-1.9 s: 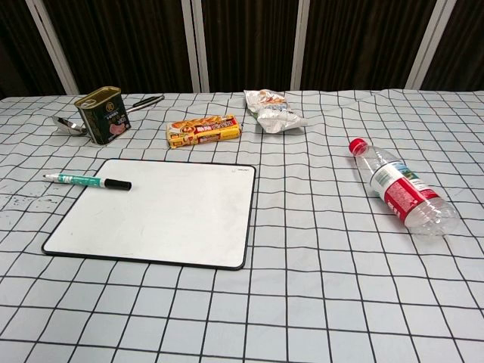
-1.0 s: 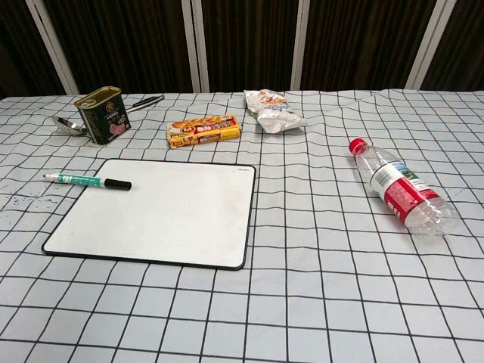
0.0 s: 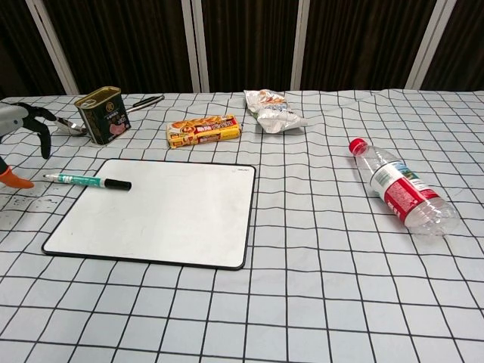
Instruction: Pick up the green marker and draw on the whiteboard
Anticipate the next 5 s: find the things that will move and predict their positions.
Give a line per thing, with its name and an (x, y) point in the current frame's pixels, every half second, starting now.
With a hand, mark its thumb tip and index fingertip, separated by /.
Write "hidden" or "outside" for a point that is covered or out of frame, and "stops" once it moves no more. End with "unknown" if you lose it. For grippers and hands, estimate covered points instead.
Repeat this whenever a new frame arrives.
green marker with black cap: (88, 181) (88, 181) (88, 181) (95, 171) (126, 151) (173, 146) (207, 157) (208, 160) (205, 157) stops
robot hand with orange thumb: (33, 185)/(46, 157) (79, 183)/(89, 165) (91, 189)/(97, 175) (98, 178)/(101, 165) (128, 159)/(128, 145) (175, 155)/(171, 139) (210, 165)/(205, 148) (211, 168)/(206, 151) (208, 166)/(203, 149) stops

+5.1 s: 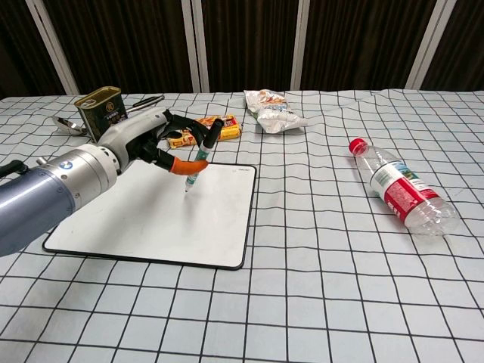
green marker with black cap: (203, 155) (200, 153) (200, 160) (203, 161) (204, 158) (204, 157) (201, 155) (202, 161) (200, 166) (169, 158) (154, 126)
robot hand with orange thumb: (207, 163)/(201, 147) (203, 161)/(197, 144) (203, 168)/(197, 150) (206, 169)/(200, 152) (207, 166)/(202, 149) (207, 164)/(201, 148) (204, 162)/(199, 146) (205, 169)/(200, 153) (202, 173)/(198, 157) (171, 166)/(168, 150) (157, 133)/(151, 116)

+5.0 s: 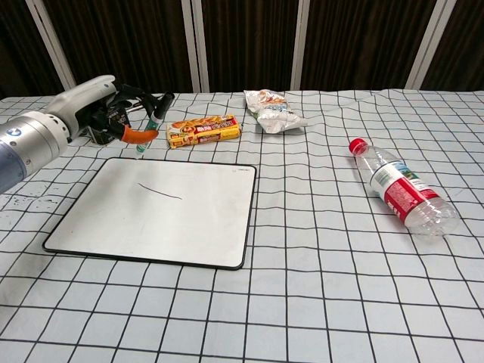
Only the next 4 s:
green marker with black cap: (154, 126) (178, 150) (181, 154) (178, 161) (158, 169) (138, 144) (103, 132) (63, 173) (70, 187)
robot hand with orange thumb: (157, 133)/(151, 116) (181, 157)/(175, 140) (184, 162)/(178, 145) (181, 169)/(175, 152) (160, 176)/(155, 159) (140, 154)/(135, 135) (103, 144)/(103, 125) (59, 179)/(68, 162) (53, 192)/(74, 154)

